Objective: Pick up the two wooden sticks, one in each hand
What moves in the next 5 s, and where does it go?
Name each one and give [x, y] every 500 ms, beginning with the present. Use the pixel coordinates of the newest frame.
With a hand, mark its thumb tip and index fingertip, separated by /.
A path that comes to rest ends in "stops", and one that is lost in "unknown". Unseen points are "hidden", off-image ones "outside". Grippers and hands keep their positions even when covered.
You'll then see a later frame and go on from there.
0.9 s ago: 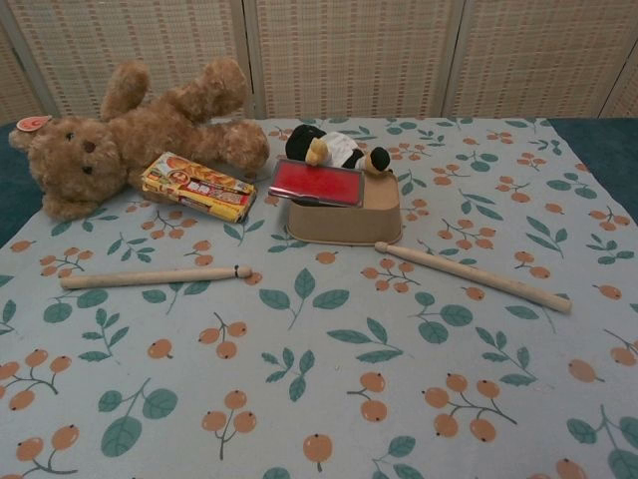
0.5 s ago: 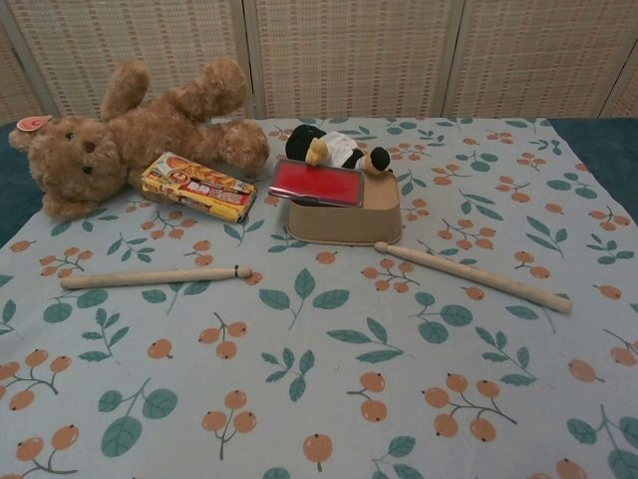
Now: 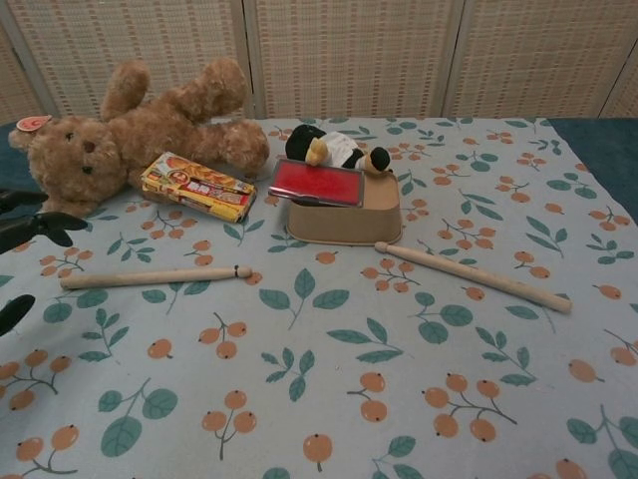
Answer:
wooden drumstick with black band: [155, 277] [155, 277] [155, 277] [155, 277] [155, 281] [165, 281] [162, 262] [141, 255] [128, 251] stops
left robot hand: [32, 298]/[71, 243] [89, 295]/[116, 241] [109, 292]/[138, 259] [105, 294]/[125, 270] [105, 294]/[115, 275] [115, 295]/[126, 277] [108, 280]/[120, 261] [85, 274]/[97, 255] [70, 269]/[82, 250] [68, 267]/[81, 249] [66, 265]/[78, 246]
right robot hand: outside outside outside outside outside outside [636, 277]/[613, 213] [568, 296]/[539, 235] [525, 309]/[496, 258] [522, 312]/[503, 276] [524, 313]/[513, 288]

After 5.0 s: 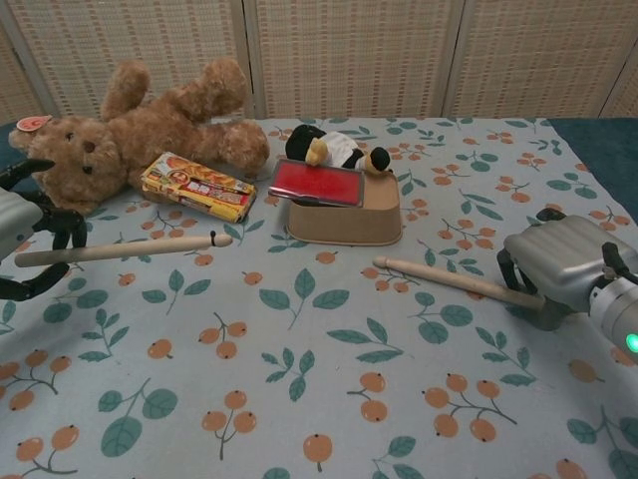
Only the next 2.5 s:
wooden drumstick with black band: [124, 249] [123, 249] [120, 242] [148, 213] [180, 198] [200, 192]
plain wooden drumstick: [470, 284] [474, 288] [472, 285] [410, 253] [356, 228] [325, 214]
left robot hand: [66, 265]/[78, 246] [65, 265]/[78, 246] [63, 259]/[75, 241] [89, 245]/[101, 222] [114, 234]/[126, 210] [129, 229]/[141, 204]
right robot hand: [524, 313]/[513, 288] [529, 315]/[522, 293] [527, 310]/[520, 288] [475, 293]/[469, 267] [431, 276]/[424, 246] [406, 266]/[399, 235]

